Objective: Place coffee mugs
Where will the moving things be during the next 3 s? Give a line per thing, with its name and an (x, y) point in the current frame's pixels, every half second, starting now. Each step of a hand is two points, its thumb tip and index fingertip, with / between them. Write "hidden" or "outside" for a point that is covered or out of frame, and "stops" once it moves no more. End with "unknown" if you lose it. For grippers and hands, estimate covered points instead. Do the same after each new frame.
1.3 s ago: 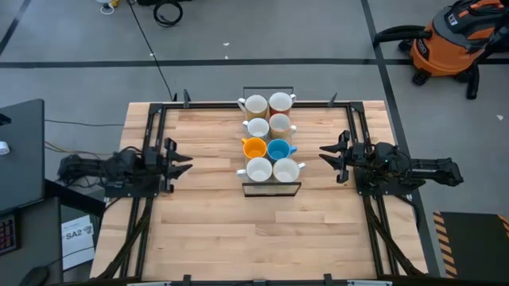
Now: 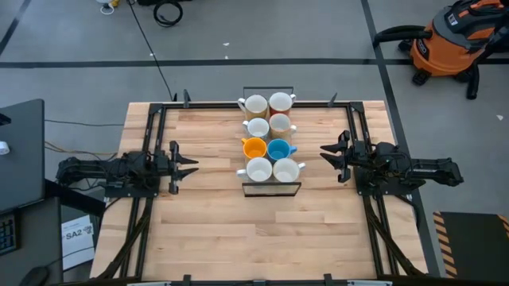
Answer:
human hand: outside outside (7, 284)/(19, 269) (10, 284)/(23, 271) (14, 284)/(27, 274) stops

